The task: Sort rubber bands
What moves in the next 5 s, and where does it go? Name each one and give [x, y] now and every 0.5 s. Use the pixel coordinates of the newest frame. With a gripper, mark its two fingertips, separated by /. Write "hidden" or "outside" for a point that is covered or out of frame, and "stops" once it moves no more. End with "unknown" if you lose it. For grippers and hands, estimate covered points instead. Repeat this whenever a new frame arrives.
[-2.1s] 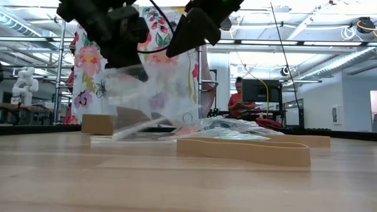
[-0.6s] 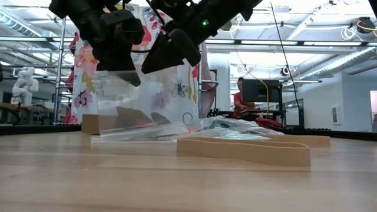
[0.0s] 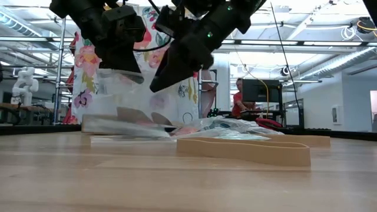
clear plastic zip bag: [128, 105] [128, 114] [130, 118] [131, 119] [132, 120] [131, 120] [131, 118] [134, 117] [138, 116] stops
large tan rubber band: [244, 151] [244, 151] [244, 151] [244, 151] [244, 151] [244, 151] [244, 151] [200, 106] [156, 61] [147, 66] [148, 75]
robot's left gripper: [141, 81]/[141, 81] [137, 97]/[137, 97] [134, 116]/[134, 116] [134, 116]/[134, 116] [131, 117]/[131, 117] [130, 116]/[130, 116] [131, 116]/[131, 116] [134, 114]/[134, 114] [135, 114]/[135, 114] [144, 100]/[144, 100] [145, 98]/[145, 98]
robot's right gripper: [152, 89]/[152, 88] [148, 114]/[148, 114] [158, 103]/[158, 103] [200, 91]/[201, 92] [221, 129]/[227, 135] [218, 144]/[227, 158] [210, 159]/[219, 164] [220, 174]/[220, 174] [164, 66]/[164, 66] [137, 62]/[137, 62] [139, 87]/[139, 87]

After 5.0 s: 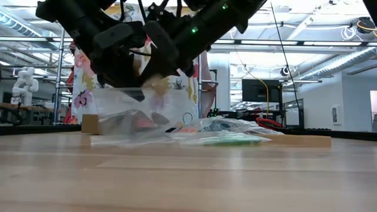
clear plastic zip bag: [137, 116] [131, 115] [131, 114] [131, 115] [128, 107] [140, 112] [139, 104] [126, 111] [113, 118] [114, 122] [116, 125]
large tan rubber band: [148, 75] [150, 78] [154, 82] [153, 96] [160, 111] [150, 94] [177, 120] [152, 93] [127, 66] [128, 69] [130, 72]
robot's left gripper: [145, 98]/[145, 98] [145, 93]/[145, 93] [146, 92]/[146, 92] [143, 95]/[143, 95] [153, 86]/[153, 86] [150, 90]/[150, 90] [148, 77]/[148, 77] [125, 100]/[125, 100] [125, 106]/[125, 106] [118, 126]/[118, 126] [152, 69]/[152, 69]
robot's right gripper: [139, 87]/[139, 87] [139, 94]/[139, 94] [147, 80]/[147, 80] [145, 83]/[145, 83] [152, 107]/[152, 107] [140, 86]/[140, 86] [165, 114]/[165, 114] [145, 70]/[145, 70] [122, 56]/[122, 56] [121, 70]/[121, 70] [142, 39]/[142, 39]

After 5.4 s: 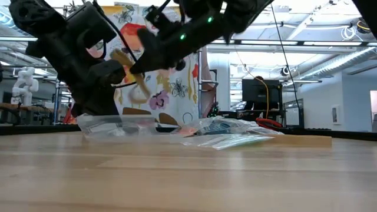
clear plastic zip bag: [117, 127] [112, 130] [114, 128] [121, 126] [126, 126] [124, 119] [120, 110] [117, 101] [114, 108] [116, 116] [112, 120]
large tan rubber band: [131, 75] [124, 91] [133, 94] [133, 104] [136, 110] [138, 112] [140, 113] [141, 115] [141, 113] [145, 123] [144, 124]
robot's left gripper: [121, 126]/[121, 126] [116, 131]/[116, 131] [117, 131]/[117, 131] [127, 123]/[127, 123] [129, 121]/[129, 121] [137, 112]/[137, 112] [133, 117]/[133, 117] [138, 113]/[138, 113] [149, 95]/[149, 95] [142, 104]/[142, 104] [134, 114]/[134, 114]
robot's right gripper: [134, 71]/[134, 71] [118, 86]/[118, 86] [129, 82]/[129, 82] [126, 96]/[126, 96] [129, 112]/[129, 112] [131, 115]/[131, 115] [131, 128]/[131, 128] [123, 99]/[123, 99] [136, 123]/[136, 123] [128, 126]/[128, 126] [127, 125]/[127, 125]

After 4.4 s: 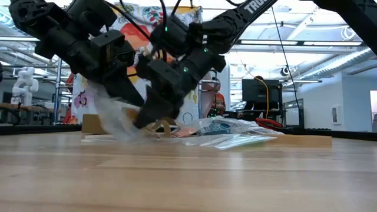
clear plastic zip bag: [117, 115] [113, 119] [110, 126] [110, 127] [111, 127] [112, 127] [112, 127] [111, 127] [110, 127] [113, 126] [115, 125]
large tan rubber band: [145, 122] [144, 124] [144, 127] [145, 124] [146, 124] [149, 126] [150, 127] [152, 127] [148, 120] [137, 107] [132, 110]
robot's left gripper: [143, 104]/[143, 104] [138, 110]/[138, 110] [128, 121]/[128, 121] [125, 124]/[125, 124] [126, 123]/[126, 123] [125, 123]/[125, 123] [125, 124]/[125, 124] [126, 123]/[126, 123] [125, 123]/[125, 123] [133, 116]/[133, 116] [134, 111]/[134, 111]
robot's right gripper: [134, 129]/[134, 129] [129, 127]/[129, 127] [131, 128]/[134, 127] [157, 113]/[160, 112] [160, 135]/[160, 131] [167, 129]/[167, 129] [162, 113]/[162, 112] [157, 128]/[157, 124] [160, 116]/[160, 116] [128, 85]/[128, 85] [136, 110]/[136, 110]

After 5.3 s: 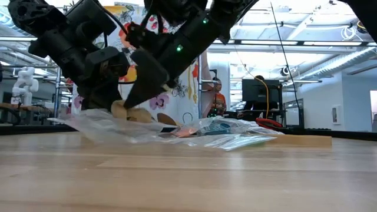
clear plastic zip bag: [112, 127] [114, 127] [114, 125] [112, 124] [115, 126] [116, 127] [113, 126] [110, 126] [112, 128] [122, 118] [137, 84]
large tan rubber band: [131, 114] [135, 120] [133, 118] [130, 118] [127, 122] [125, 125] [128, 127] [130, 129] [138, 133] [150, 131] [159, 123]
robot's left gripper: [129, 119]/[129, 119] [129, 118]/[129, 118] [128, 118]/[128, 118] [130, 118]/[130, 118] [130, 116]/[130, 116] [124, 121]/[124, 121] [121, 124]/[121, 124] [120, 126]/[120, 126] [119, 126]/[119, 126] [133, 114]/[133, 114] [151, 72]/[151, 72]
robot's right gripper: [128, 105]/[128, 105] [128, 130]/[128, 130] [125, 122]/[125, 122] [112, 105]/[112, 105] [141, 137]/[141, 137] [125, 119]/[125, 119] [138, 135]/[138, 135] [129, 111]/[129, 111] [135, 113]/[135, 114] [143, 122]/[142, 121] [147, 64]/[147, 64]

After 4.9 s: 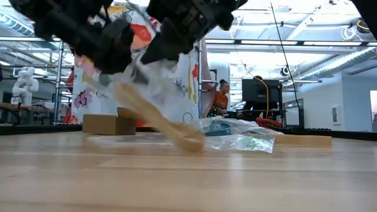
clear plastic zip bag: [134, 85] [147, 78] [141, 72] [135, 84] [137, 97] [135, 98] [131, 100] [131, 100] [131, 100] [131, 99] [133, 97]
large tan rubber band: [159, 118] [157, 144] [157, 144] [157, 144] [157, 144] [157, 144] [158, 144] [160, 144] [162, 145] [158, 129] [148, 89]
robot's left gripper: [146, 89]/[146, 89] [153, 48]/[153, 48] [146, 61]/[146, 61] [139, 70]/[139, 70] [133, 75]/[133, 75] [131, 76]/[131, 76] [129, 73]/[129, 73] stops
robot's right gripper: [141, 61]/[141, 61] [157, 61]/[157, 61] [149, 39]/[149, 39] [151, 46]/[151, 51] [166, 58]/[165, 66] [155, 123]/[155, 125] [158, 138]/[158, 140] [152, 131]/[154, 133] [153, 138]/[153, 145] [157, 151]/[158, 151] [162, 76]/[162, 76]

